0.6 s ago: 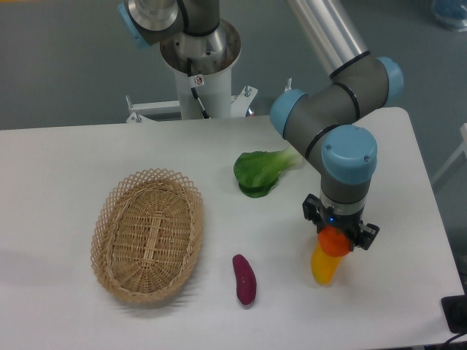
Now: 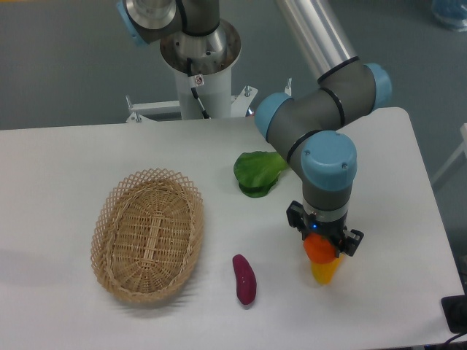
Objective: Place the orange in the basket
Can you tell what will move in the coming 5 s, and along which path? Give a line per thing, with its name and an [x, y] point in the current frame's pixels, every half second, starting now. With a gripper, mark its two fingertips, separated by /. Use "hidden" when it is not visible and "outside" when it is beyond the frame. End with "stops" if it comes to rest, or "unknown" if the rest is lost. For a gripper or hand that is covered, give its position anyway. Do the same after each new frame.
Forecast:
orange: [320, 247] [283, 250] [246, 253] [205, 254] [172, 258] [163, 263] stops
gripper: [338, 252]/[310, 238] [322, 257]/[293, 243] [279, 264]/[253, 247] [221, 261]/[198, 241] [182, 266]/[161, 244] [171, 275]/[146, 251] [170, 290]/[139, 268] [221, 296]/[179, 283] [323, 256]/[280, 243] [357, 235]/[315, 218] [364, 231]/[322, 213]

